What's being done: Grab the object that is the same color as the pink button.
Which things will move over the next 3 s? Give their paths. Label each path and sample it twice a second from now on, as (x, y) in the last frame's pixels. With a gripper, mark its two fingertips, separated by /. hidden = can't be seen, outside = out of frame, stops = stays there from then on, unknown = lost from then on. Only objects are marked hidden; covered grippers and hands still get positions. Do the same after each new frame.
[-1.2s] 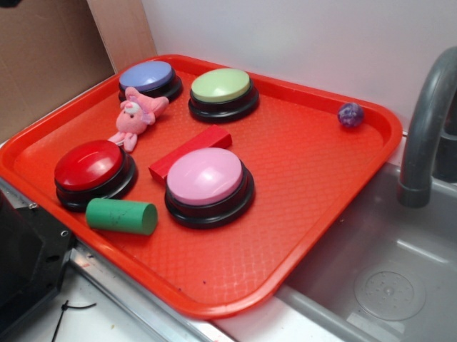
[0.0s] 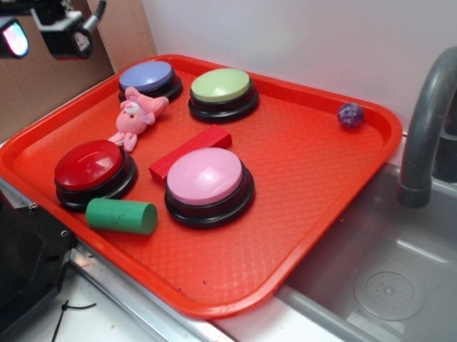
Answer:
pink plush bunny: (137, 118) (137, 118) (137, 118) (137, 116) (126, 102) (97, 54) (80, 20)
robot's right gripper: (16, 55)/(69, 55) (53, 103)/(104, 101) (97, 127)/(142, 125) (118, 126)/(160, 124) (117, 119)/(145, 119) (96, 73)/(125, 75) (68, 11)/(96, 9)

